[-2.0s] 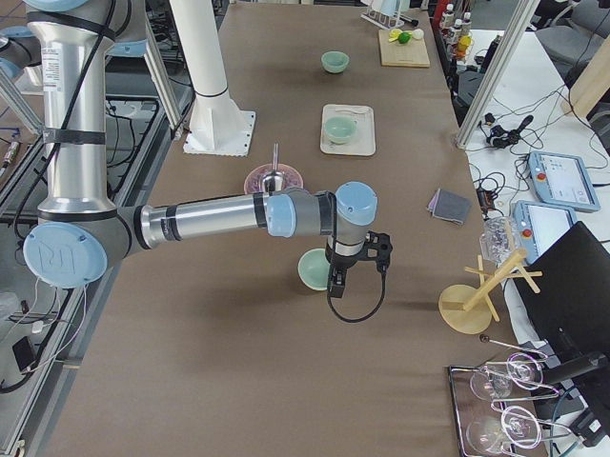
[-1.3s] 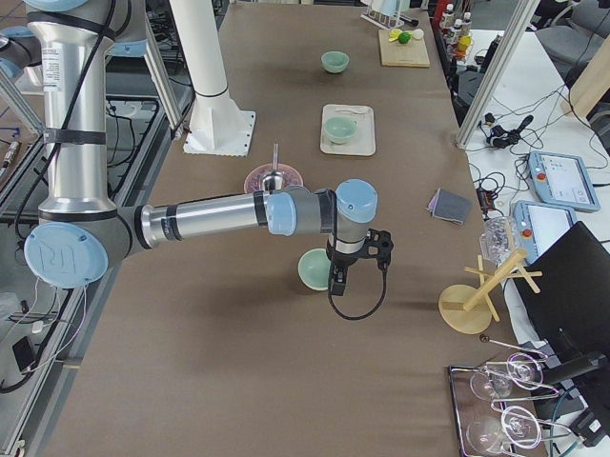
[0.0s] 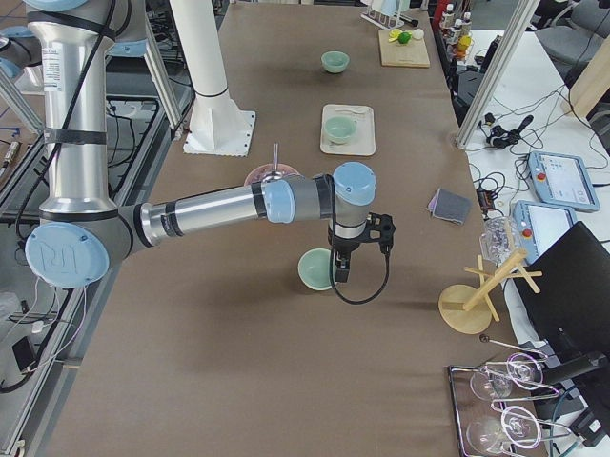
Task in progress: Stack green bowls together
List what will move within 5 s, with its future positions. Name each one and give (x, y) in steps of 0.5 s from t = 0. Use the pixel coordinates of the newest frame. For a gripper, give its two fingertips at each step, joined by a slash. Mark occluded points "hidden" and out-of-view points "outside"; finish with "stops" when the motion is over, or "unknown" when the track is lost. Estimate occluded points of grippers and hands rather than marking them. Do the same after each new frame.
robot's left gripper: outside outside outside outside outside outside outside outside/(350, 7) (353, 11)/(352, 19) (351, 25)/(350, 33) (346, 34)/(345, 43)
robot's right gripper: (341, 247)/(340, 278) (341, 248)/(340, 278) (341, 248)/(340, 278) (342, 247)/(341, 277) (342, 246)/(341, 276) (342, 246)/(341, 276) (342, 245)/(341, 275) (342, 244)/(341, 274) (342, 241)/(341, 271) (340, 232)/(339, 261) (340, 230)/(339, 257)

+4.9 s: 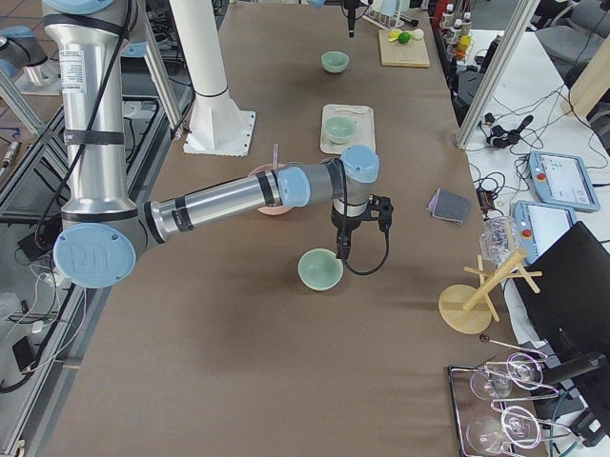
green bowl: (335, 62) (335, 62) (335, 62) (335, 62) (335, 62) (335, 62) (335, 62) (333, 63) (337, 59) (343, 53) (347, 49)
robot's left gripper: (347, 32)/(346, 41) (337, 43)/(335, 51) (332, 49)/(331, 54) (332, 51)/(331, 55) (332, 52)/(331, 56) (332, 53)/(331, 56) (331, 54)/(330, 57) (331, 55)/(330, 57) (330, 54)/(329, 55) (335, 45)/(335, 46) (344, 43)/(344, 44)
robot's right gripper: (340, 230)/(340, 257) (339, 229)/(339, 256) (339, 228)/(340, 255) (339, 228)/(339, 255) (339, 228)/(339, 255) (339, 228)/(339, 255) (339, 228)/(339, 255) (339, 228)/(339, 255) (339, 227)/(340, 254) (339, 236)/(340, 263) (341, 267)/(343, 295)

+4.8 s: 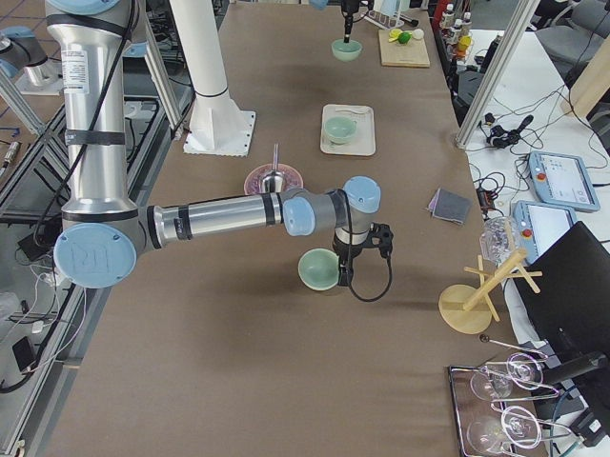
green bowl: (320, 269) (320, 269) (320, 269) (320, 269) (320, 269) (320, 269) (320, 269) (321, 266) (321, 261) (323, 255) (329, 246)
green bowl: (346, 49) (348, 49) (350, 48) (351, 48) (351, 48) (351, 48) (351, 48) (351, 48) (351, 48) (351, 52) (352, 66)
robot's right gripper: (340, 254)/(341, 281) (339, 272)/(340, 300) (331, 270)/(333, 296) (328, 268)/(330, 294) (324, 274)/(326, 294) (322, 281)/(323, 292) (321, 283)/(322, 291) (321, 284)/(322, 289) (320, 285)/(320, 287) (324, 273)/(324, 275) (332, 260)/(332, 262)

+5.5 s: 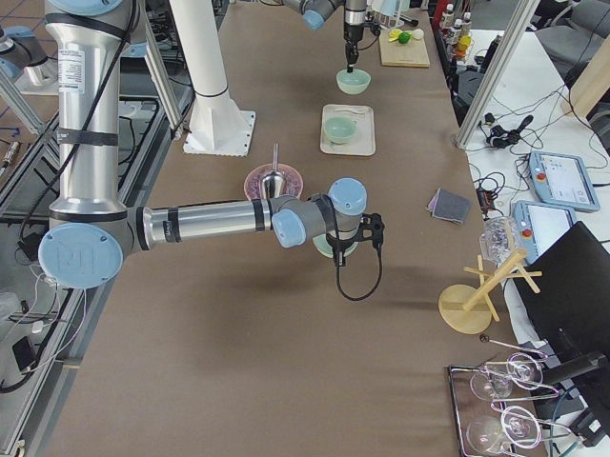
green bowl: (335, 237) (338, 228) (341, 218) stops
green bowl: (353, 81) (349, 95) (345, 110) (343, 117) (342, 122) (342, 122) stops
robot's left gripper: (346, 73)/(346, 73) (343, 83)/(343, 84) (336, 99)/(336, 100) (336, 111)/(336, 111) (335, 113)/(335, 113) (335, 113)/(335, 114) (334, 114)/(335, 114) stops
robot's right gripper: (336, 255)/(336, 257) (339, 251)/(339, 252) (340, 237)/(340, 238) (340, 231)/(340, 232) stops

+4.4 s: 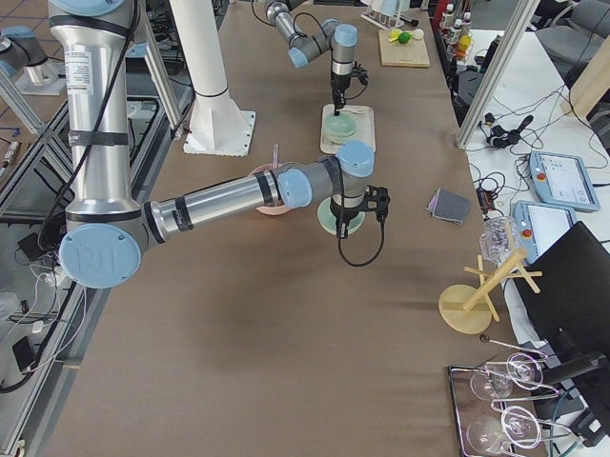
green bowl: (340, 214) (340, 215) (340, 215) (341, 214) (344, 199) (350, 160) (347, 139) (342, 119) (341, 108) (342, 110) (340, 115)
robot's left gripper: (333, 116)/(333, 117) (333, 118)/(333, 118) (332, 118)/(332, 119) (331, 116)/(333, 120) (334, 102)/(337, 112) (342, 80)/(343, 91) (351, 60)/(350, 70) (353, 51)/(352, 61) stops
robot's right gripper: (340, 231)/(340, 232) (339, 232)/(339, 233) (339, 232)/(339, 233) (340, 231)/(339, 232) (342, 219)/(342, 220) (348, 177)/(348, 178) (344, 140)/(344, 141) (340, 124)/(340, 125) (340, 117)/(340, 118) (341, 118)/(341, 119) (339, 123)/(339, 123)

